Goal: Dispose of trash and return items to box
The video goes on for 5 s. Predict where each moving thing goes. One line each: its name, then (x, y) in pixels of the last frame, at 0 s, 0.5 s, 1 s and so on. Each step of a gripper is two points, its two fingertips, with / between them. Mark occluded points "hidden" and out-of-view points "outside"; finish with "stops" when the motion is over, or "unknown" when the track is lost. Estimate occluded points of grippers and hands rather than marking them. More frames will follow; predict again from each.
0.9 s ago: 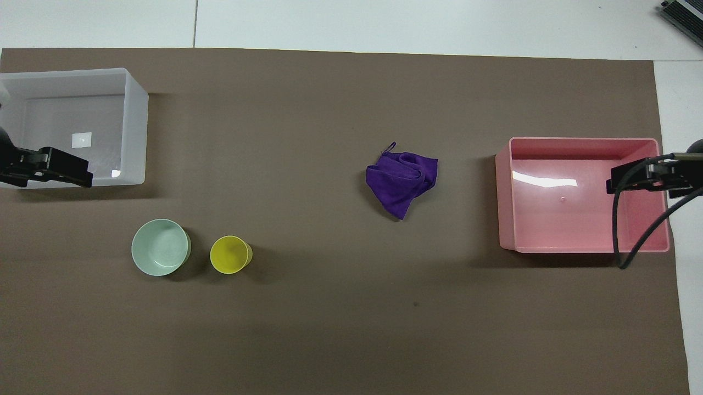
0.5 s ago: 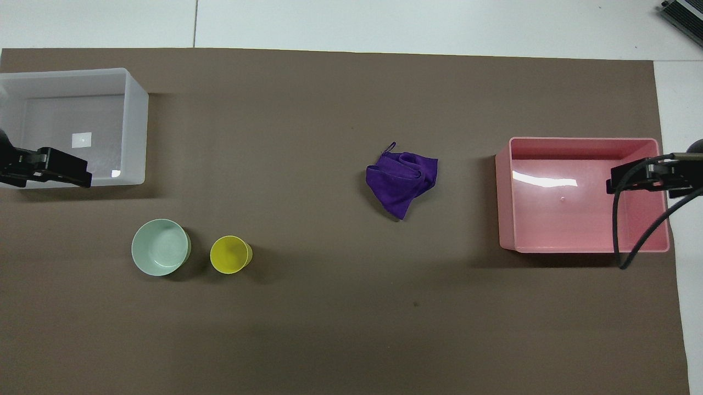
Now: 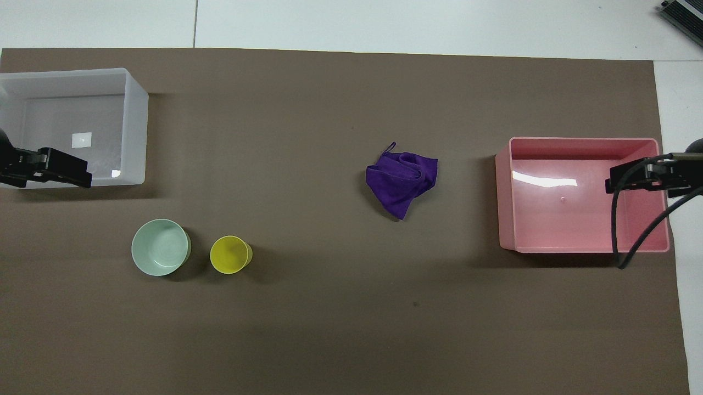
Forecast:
mint green bowl: (161, 247) (161, 247) (161, 247) (161, 247) (161, 247) (164, 246) (155, 236) (89, 186) (41, 138) (72, 135) (78, 143)
purple cloth: (401, 181) (401, 181) (401, 181) (401, 181) (401, 181) (401, 181) (404, 179) (424, 171) (487, 163) (588, 167) (639, 196)
robot's left gripper: (83, 179)/(23, 179) (83, 180)/(23, 180) (81, 206)/(25, 211) (139, 229)/(96, 233) (156, 243)/(115, 246) (160, 247)/(139, 250) (138, 241)/(137, 241) (61, 191)/(60, 191) (13, 143)/(12, 143) (52, 144)/(51, 145) (65, 148)/(53, 152)
robot's right gripper: (669, 190)/(610, 186) (653, 185)/(597, 185) (586, 177)/(536, 180) (475, 167)/(432, 170) (426, 165)/(388, 171) (417, 169)/(397, 172) (408, 172)/(406, 172) (419, 157)/(417, 157) (496, 143)/(494, 143) (621, 146)/(619, 145) (674, 177)/(671, 177)

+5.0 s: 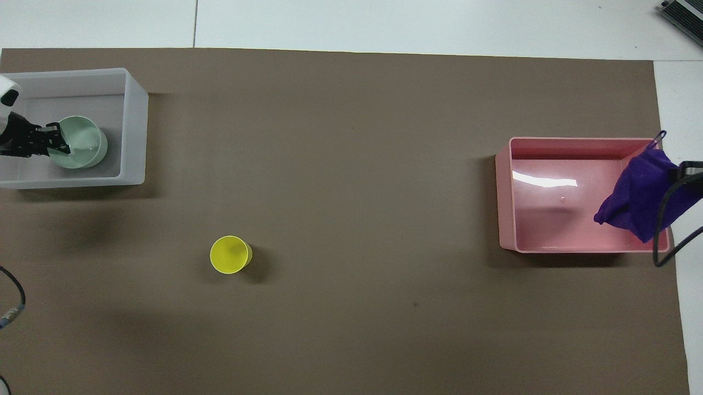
yellow cup: (231, 255) (231, 255) (231, 255) (231, 255) (231, 255) (231, 255) (226, 249) (176, 222) (69, 172) (51, 146) (66, 147)
purple cloth: (643, 195) (599, 204) (572, 212) stops
robot's left gripper: (64, 149)/(54, 152) (48, 133)/(6, 144) (12, 147)/outside (84, 177)/(33, 186) (193, 230)/(151, 232) (223, 254)/(186, 255) (213, 255)/(205, 255) (175, 228)/(173, 229) (29, 175)/(28, 175) (30, 146)/(29, 147) (46, 154)/(44, 155)
robot's right gripper: (677, 173)/(675, 173) (623, 189)/(621, 189) (588, 196)/(583, 195) (589, 186)/(555, 184) (617, 180)/(566, 175) (694, 193)/(633, 186) outside/(648, 189) outside/(647, 187) outside/(643, 187) stops

